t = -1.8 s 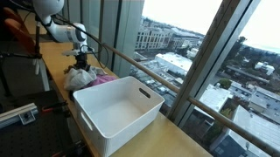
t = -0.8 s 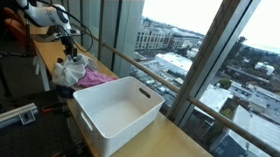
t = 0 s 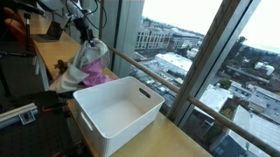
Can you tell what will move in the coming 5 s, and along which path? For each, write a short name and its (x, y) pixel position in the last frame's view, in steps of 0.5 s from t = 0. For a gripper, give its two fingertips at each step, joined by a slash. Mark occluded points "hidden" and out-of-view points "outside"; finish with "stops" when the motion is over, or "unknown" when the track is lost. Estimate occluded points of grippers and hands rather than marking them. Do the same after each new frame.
off-white towel: (81, 65) (79, 42) (93, 51) (112, 60) (125, 39) (129, 35) (137, 48) (128, 74) (113, 100) (109, 110) (110, 111)
pink cloth: (95, 75) (95, 75) (99, 77) hidden (104, 80) stops
purple checked garment: (85, 78) (84, 71) (87, 73) (85, 73) (86, 74) (87, 75) stops
gripper: (93, 47)/(92, 48) (86, 11)/(85, 13) (102, 19)/(100, 21) (135, 40)/(133, 42) (145, 0)/(143, 4) outside outside/(155, 3) (135, 51)/(133, 52) (115, 94)/(114, 93) (113, 102)/(109, 98) (112, 66)/(104, 65)

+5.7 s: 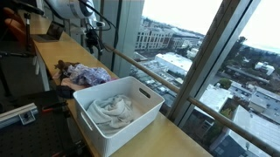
pink cloth: (104, 80) (104, 80) (103, 81) (102, 81) (104, 77) (113, 66) (119, 46) (129, 28) (139, 7) (150, 4) (147, 28)
purple checked garment: (88, 75) (88, 75) (85, 76) (83, 77) (86, 76) (96, 69) (100, 52) (102, 37) (104, 24) (106, 25) (111, 39)
peach cloth: (74, 83) (74, 83) (73, 84) (73, 84) (76, 84) (90, 80) (98, 65) (105, 48) (109, 29) (112, 24) (110, 54)
dark navy cloth: (72, 91) (72, 91) (72, 91) (72, 91) (72, 91) (76, 90) (78, 90) (79, 93) (78, 95) stops
brown plush toy: (67, 68) (67, 68) (67, 68) (69, 68) (71, 68) (76, 70) (81, 73) (90, 78) (94, 79) stops
gripper: (101, 55)/(93, 54) (99, 73)/(92, 69) (97, 85)/(90, 80) (95, 92)/(92, 89) (97, 88)/(96, 87) (105, 69)/(103, 69) (109, 50)/(107, 50) (117, 28)/(115, 28) (122, 3)/(120, 4) outside (127, 27)/(126, 28)

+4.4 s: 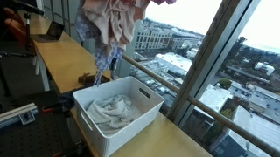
pink cloth: (151, 0) (148, 20) (144, 54) (140, 77) (137, 85) (134, 99) (135, 106) stops
purple checked garment: (105, 23) (109, 34) (114, 61) (118, 80) (114, 87) (116, 99) (120, 104) stops
peach cloth: (112, 19) (110, 47) (111, 78) (110, 95) (107, 101) (107, 109) (110, 111) stops
gripper: outside (127, 17)/(126, 19) (130, 59)/(128, 59) (127, 78)/(126, 77) (124, 86)/(122, 85) (125, 90)/(122, 88) (120, 74)/(113, 73) (93, 65)/(85, 65) (91, 64)/(79, 64) (96, 67)/(81, 67) (102, 78)/(85, 78)

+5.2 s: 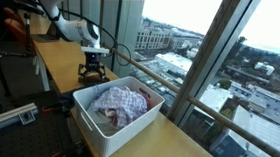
gripper: (102, 82)/(85, 83) (101, 91)/(85, 91) (101, 93)/(85, 93) (101, 95)/(85, 95) (98, 98)/(88, 99) (93, 101)/(92, 101) (96, 96)/(95, 96) (103, 76)/(103, 76) (114, 57)/(114, 57) (112, 69)/(112, 70) (107, 90)/(106, 90)

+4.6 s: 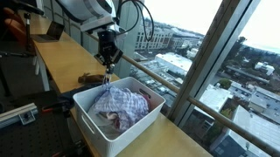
dark navy cloth: (78, 95) (78, 95) (78, 95) (78, 95) (78, 95) (78, 95) (78, 95) (78, 95) (78, 95) (80, 92) (91, 82)
gripper: (111, 73)/(110, 73) (106, 95)/(105, 95) (99, 126)/(99, 126) (107, 122)/(98, 122) (110, 74)/(95, 79) (102, 63)/(89, 67) (101, 73)/(90, 73) (103, 87)/(91, 84) (100, 95)/(89, 92) (96, 93)/(90, 92) (99, 78)/(96, 77)

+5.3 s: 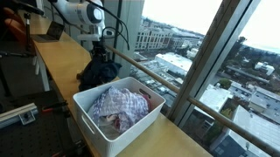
purple checked garment: (121, 107) (121, 107) (121, 107) (120, 109) (120, 109) (120, 109) (118, 111) (117, 113) stops
peach cloth: (112, 117) (112, 117) (112, 117) (112, 117) (112, 117) (112, 117) (111, 121) (110, 123) stops
dark navy cloth: (98, 74) (116, 68) (130, 81) (132, 95) (142, 93) (142, 92) (132, 95) (124, 97) stops
gripper: (102, 66)/(100, 66) (118, 58)/(116, 58) (134, 79)/(131, 78) (140, 96)/(137, 95) (151, 92)/(148, 90) (153, 87)/(150, 86) (129, 95)/(127, 93) (125, 101)/(122, 99) (126, 95)/(118, 90) (122, 63)/(110, 62) (106, 61)/(95, 60)

